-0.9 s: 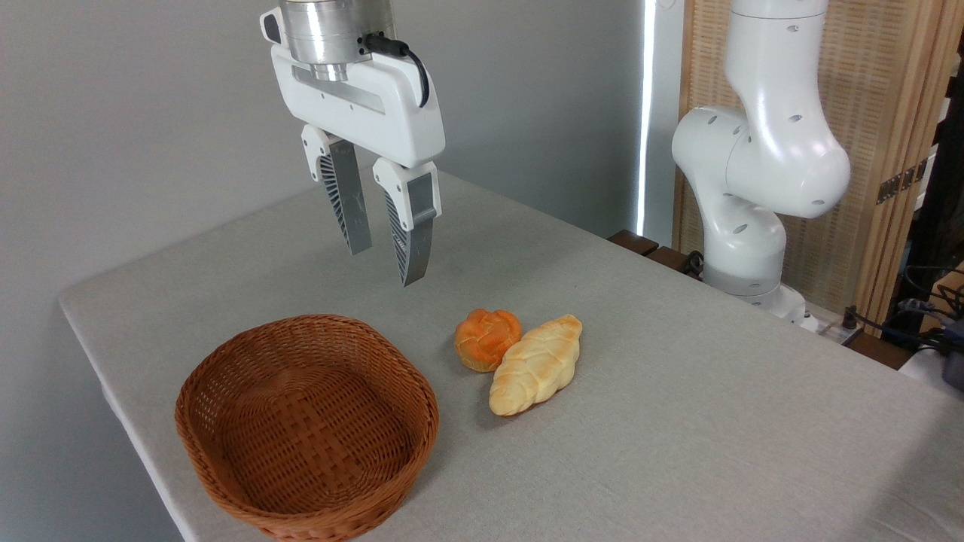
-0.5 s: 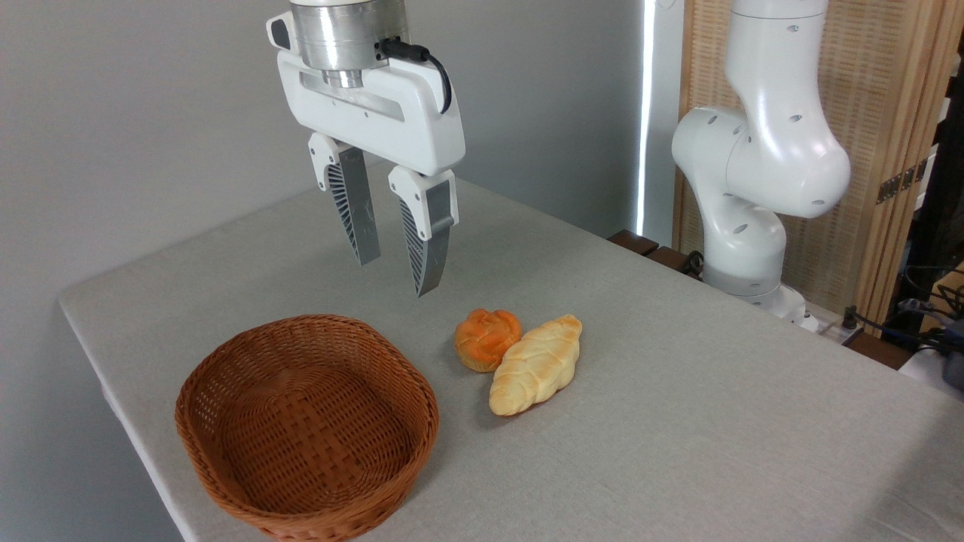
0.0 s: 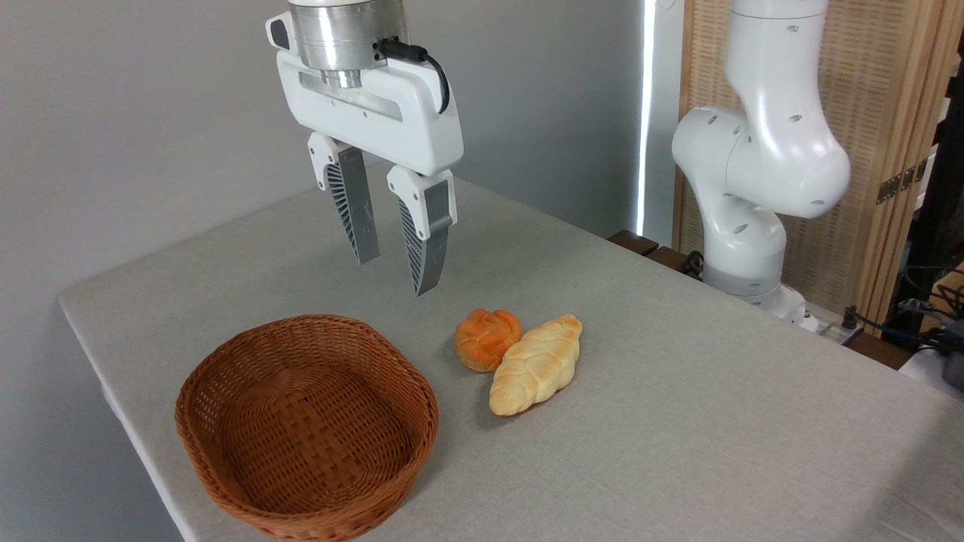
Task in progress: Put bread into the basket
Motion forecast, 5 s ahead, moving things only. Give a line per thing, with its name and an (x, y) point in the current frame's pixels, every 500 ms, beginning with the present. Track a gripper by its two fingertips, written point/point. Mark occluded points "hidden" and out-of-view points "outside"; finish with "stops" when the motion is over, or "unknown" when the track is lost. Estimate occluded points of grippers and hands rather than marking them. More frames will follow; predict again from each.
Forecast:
round orange bread roll: (488, 340) (488, 340) (488, 340) (488, 340) (488, 340) (487, 339) (485, 337) (473, 327) (395, 284) (307, 304) (290, 334)
white two-finger gripper: (369, 260)/(426, 292) (399, 256)/(447, 289) (448, 282)/(472, 318) (475, 305)/(487, 341) (480, 319)/(488, 355) (480, 325)/(485, 355) (479, 327)/(484, 349) (470, 319)/(473, 336) (391, 276)/(398, 291) (301, 297)/(313, 312) (284, 328)/(295, 345)

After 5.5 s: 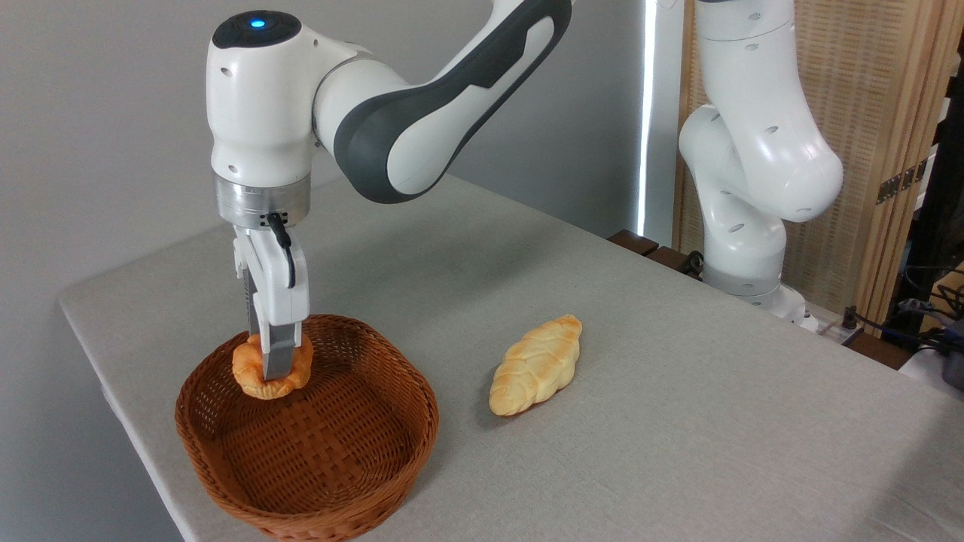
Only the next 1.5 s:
round orange bread roll: (273, 364) (274, 382) (274, 393) (274, 393)
white two-finger gripper: (267, 360)/(277, 378) (275, 327)/(296, 364) (327, 282)/(366, 325) (398, 244)/(455, 279)

